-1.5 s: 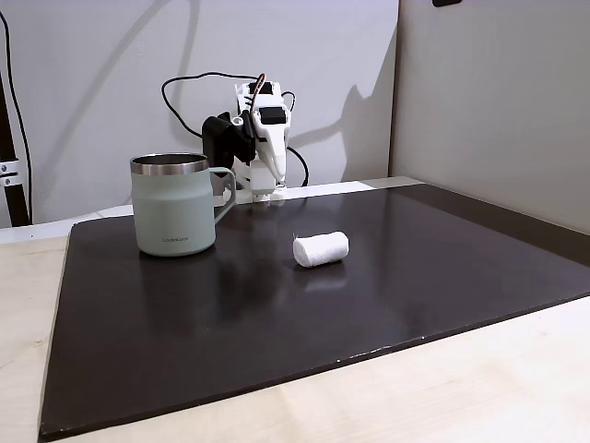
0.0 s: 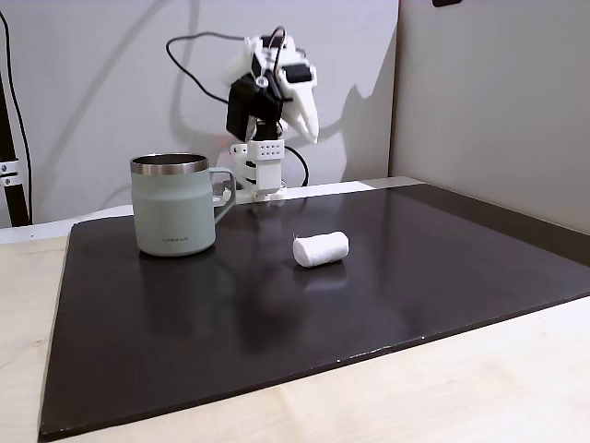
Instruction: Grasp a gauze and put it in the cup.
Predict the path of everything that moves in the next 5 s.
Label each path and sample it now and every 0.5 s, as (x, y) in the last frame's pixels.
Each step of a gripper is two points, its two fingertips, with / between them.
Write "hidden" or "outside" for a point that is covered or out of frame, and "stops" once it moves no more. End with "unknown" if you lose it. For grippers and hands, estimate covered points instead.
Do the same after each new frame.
white gauze roll: (321, 249) (321, 249) (321, 249) (320, 246) (319, 237) (317, 229) (318, 173) (278, 102) (222, 85) (200, 100) (178, 115)
white robot gripper: (315, 142)/(313, 142) (321, 142)/(316, 150) (322, 185)/(317, 188) (324, 227)/(319, 221) (322, 233)/(318, 226) (319, 239)/(316, 230) (320, 185)/(316, 177) (277, 112)/(277, 110) (219, 94)/(225, 93) (196, 110)/(205, 107) (172, 126)/(186, 122)

